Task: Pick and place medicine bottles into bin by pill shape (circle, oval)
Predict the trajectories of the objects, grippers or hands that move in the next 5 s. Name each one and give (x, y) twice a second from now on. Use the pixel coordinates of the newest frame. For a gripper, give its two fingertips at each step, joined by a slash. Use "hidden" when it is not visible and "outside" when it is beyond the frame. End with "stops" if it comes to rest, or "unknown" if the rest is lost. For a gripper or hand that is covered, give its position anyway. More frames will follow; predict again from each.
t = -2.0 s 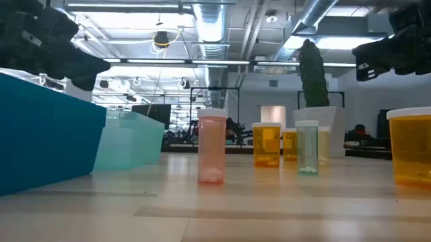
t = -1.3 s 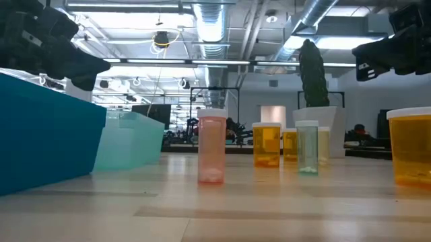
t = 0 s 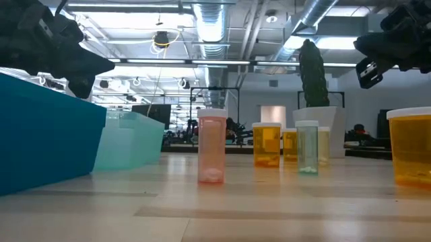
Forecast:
wide amber pill bottle: hidden hidden hidden hidden hidden hidden hidden hidden hidden (220, 134) (212, 78)
robot's left gripper: (115, 67)/(115, 67) (117, 11)/outside outside (201, 7)/outside (237, 81)/(238, 72) (222, 112)/(220, 110) (218, 116)/(211, 113) (216, 127)/(209, 128) (215, 129)/(208, 130) (217, 127)/(213, 127) (213, 71)/(212, 62)
robot's right gripper: (354, 43)/(351, 46) (349, 3)/(343, 16) outside outside outside outside outside outside outside stops

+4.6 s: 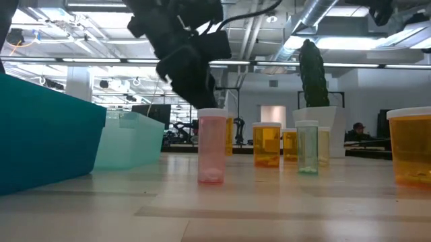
wide amber pill bottle: (220, 134) (210, 64) (91, 12) hidden hidden hidden hidden hidden hidden hidden hidden
robot's left gripper: (221, 121)/(218, 120) (204, 55)/(203, 42) outside outside outside outside outside outside outside outside outside

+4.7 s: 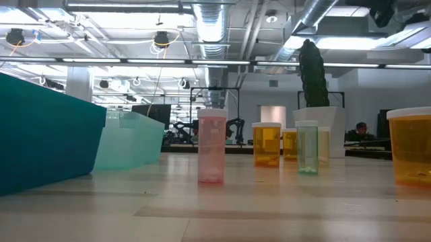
robot's left gripper: outside outside outside (234, 47)/(243, 39) (234, 101)/(239, 101) (226, 116)/(228, 115) (221, 123)/(222, 125) (219, 125)/(217, 126) (218, 130)/(216, 132) stops
robot's right gripper: outside/(347, 2) outside/(347, 2) outside/(347, 3) outside/(348, 6) outside/(348, 6) outside/(349, 10) stops

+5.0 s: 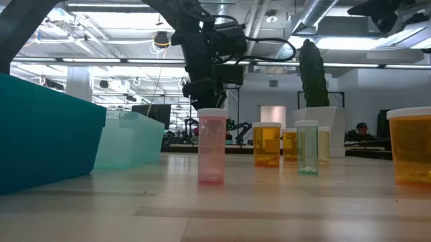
slim amber pill bottle: hidden hidden (212, 118) (175, 81) (143, 79) (98, 112) hidden hidden hidden hidden hidden
robot's left gripper: (218, 132)/(216, 133) (218, 132)/(216, 133) (214, 114)/(214, 114) (177, 66)/(177, 64) (143, 49)/(141, 47) (100, 97)/(98, 97) (83, 120)/(81, 122) (88, 120)/(86, 123) (95, 121)/(92, 123) (93, 125)/(91, 127) (92, 125)/(89, 127)

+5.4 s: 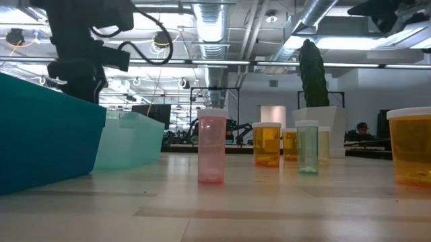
wide amber pill bottle: (267, 145) (267, 145) (267, 145) (267, 145) (267, 145) (264, 145) (262, 145) (259, 141) (231, 87) hidden hidden
robot's left gripper: (97, 120)/(94, 123) (130, 83)/(131, 80) (202, 32)/(209, 21) (261, 56)/(269, 48) (280, 96)/(289, 91) (275, 126)/(281, 128) (266, 133)/(270, 135) (261, 136)/(265, 138) (243, 83)/(248, 76) (154, 6)/outside outside

